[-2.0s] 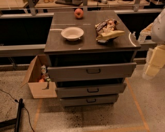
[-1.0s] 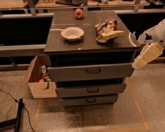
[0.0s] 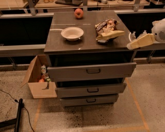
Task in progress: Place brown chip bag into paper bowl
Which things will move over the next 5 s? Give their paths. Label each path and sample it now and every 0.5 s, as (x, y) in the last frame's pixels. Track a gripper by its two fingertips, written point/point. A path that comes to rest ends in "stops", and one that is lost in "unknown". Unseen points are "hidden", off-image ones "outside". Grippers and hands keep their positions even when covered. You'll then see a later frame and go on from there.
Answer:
brown chip bag: (108, 30) (108, 30) (108, 30) (108, 30) (108, 30) (108, 31) (109, 31) (108, 30) (106, 27) (103, 20) (98, 16)
robot gripper with yellow fingers: (128, 47)/(131, 42) (121, 42)/(124, 37) (111, 38)/(114, 33) (103, 36)/(106, 30) (99, 35)/(102, 30) (99, 36)/(102, 30) (98, 36)/(101, 30) (99, 35)/(101, 32) (101, 31)/(102, 29) (100, 24)/(101, 22) (95, 20)/(96, 18)

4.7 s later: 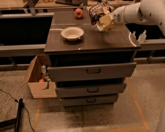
brown chip bag: (103, 18) (96, 16) (88, 14) (83, 17) (77, 20) (73, 23) (71, 24) (71, 25) (71, 26) (71, 27) (71, 28)
robot gripper with yellow fingers: (99, 21)/(101, 19) (92, 19)/(94, 17) (86, 17)/(87, 15) (81, 20)/(82, 19) (76, 24)/(77, 22) (71, 26)/(72, 24) (70, 27)/(71, 25) (70, 28)/(71, 26) (69, 30)/(70, 27) (68, 32)/(70, 27) (68, 34)/(70, 26)

